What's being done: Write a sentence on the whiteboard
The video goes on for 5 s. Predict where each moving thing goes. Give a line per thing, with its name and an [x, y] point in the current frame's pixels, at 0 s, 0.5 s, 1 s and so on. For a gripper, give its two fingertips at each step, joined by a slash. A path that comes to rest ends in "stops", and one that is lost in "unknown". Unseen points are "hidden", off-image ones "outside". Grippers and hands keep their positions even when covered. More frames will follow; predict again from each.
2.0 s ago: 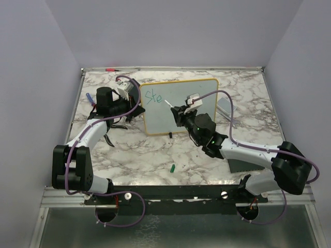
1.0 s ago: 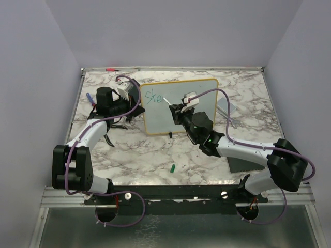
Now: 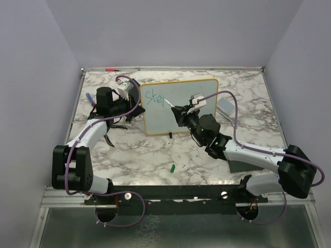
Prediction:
white marker pen: [172, 106] [169, 104] [169, 100] [173, 101] [171, 104] [170, 105] [172, 106] [179, 104] [183, 105] stops
robot's right gripper: [173, 107]/[174, 106] [170, 103]/[171, 103] [170, 100]/[171, 100] [175, 101]/[176, 101] [172, 104]/[173, 104] [171, 105]/[172, 105] [173, 106]/[174, 105] [181, 104]/[182, 104] [183, 106]/[184, 106] stops

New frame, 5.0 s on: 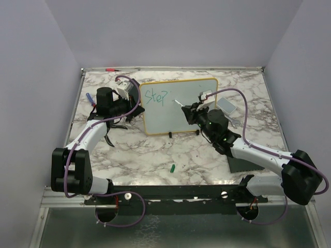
robot's right gripper: [184, 106]/[185, 106] [181, 110]/[182, 110] [185, 107]/[186, 106] [185, 106]/[186, 105] [187, 105]/[188, 105] [186, 107]/[186, 107] [186, 108]/[186, 108] [185, 110]/[186, 109] [187, 108]/[188, 107] [189, 106]/[190, 106] [189, 111]/[190, 110]

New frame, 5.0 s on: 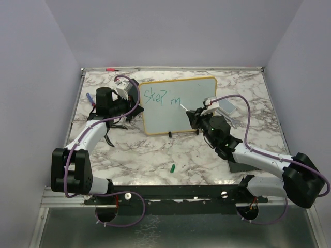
white marker pen: [187, 110] [189, 109] [191, 108] [190, 107] [193, 105] [192, 105] [191, 108] stops
robot's right gripper: [189, 111]/[189, 110] [193, 108]/[193, 108] [192, 109]/[192, 109] [192, 107]/[193, 107] [194, 105]/[195, 105] [193, 106]/[193, 106] [193, 108]/[193, 108] [194, 110]/[194, 110] [197, 107]/[198, 107] stops

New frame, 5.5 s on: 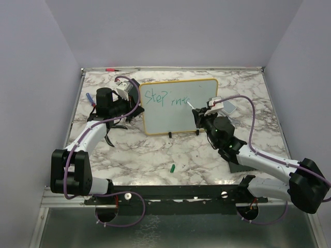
white marker pen: [193, 109] [196, 109] [196, 108] [196, 107] [195, 108] [185, 117] [174, 125] [169, 120] [166, 119] [165, 121] [167, 123]
robot's right gripper: [195, 109]/[196, 108] [198, 109]/[199, 109] [197, 108]/[198, 108] [197, 107]/[198, 107] [201, 106]/[202, 106] [206, 108]/[207, 108] [175, 125]/[176, 125] [169, 120]/[170, 120] [166, 118]/[167, 118] [167, 121]/[168, 121] [168, 124]/[168, 123]

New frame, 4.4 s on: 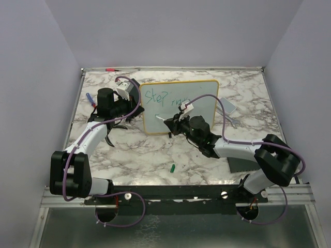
white marker pen: [165, 120] [168, 123] [166, 122] [169, 119] [170, 119] [171, 124] [172, 121] [173, 120] [173, 120] [174, 121] [175, 124]
robot's right gripper: [166, 120]/[167, 120] [169, 123]/[169, 123] [165, 124]/[166, 123] [170, 118]/[171, 118] [171, 120]/[171, 119] [172, 124]/[173, 124] [174, 121]/[174, 121] [174, 120]/[175, 119] [174, 119]/[175, 119] [175, 121]/[176, 121] [176, 124]/[176, 124]

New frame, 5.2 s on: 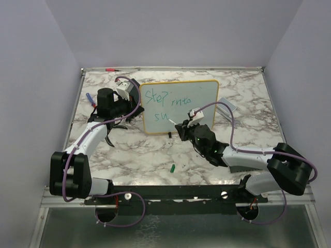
white marker pen: [176, 125] [180, 122] [179, 120] [178, 122] [179, 123] [183, 120] [182, 120] [180, 121] [183, 124] [186, 122] [187, 122]
robot's right gripper: [177, 124]/[178, 124] [181, 122]/[182, 122] [180, 120]/[181, 120] [176, 120]/[177, 120] [180, 123]/[180, 123] [185, 120]/[186, 120] [183, 119]/[183, 118] [180, 121]/[181, 121] [185, 123]/[185, 123] [187, 122]/[188, 122] [189, 122]/[190, 121]

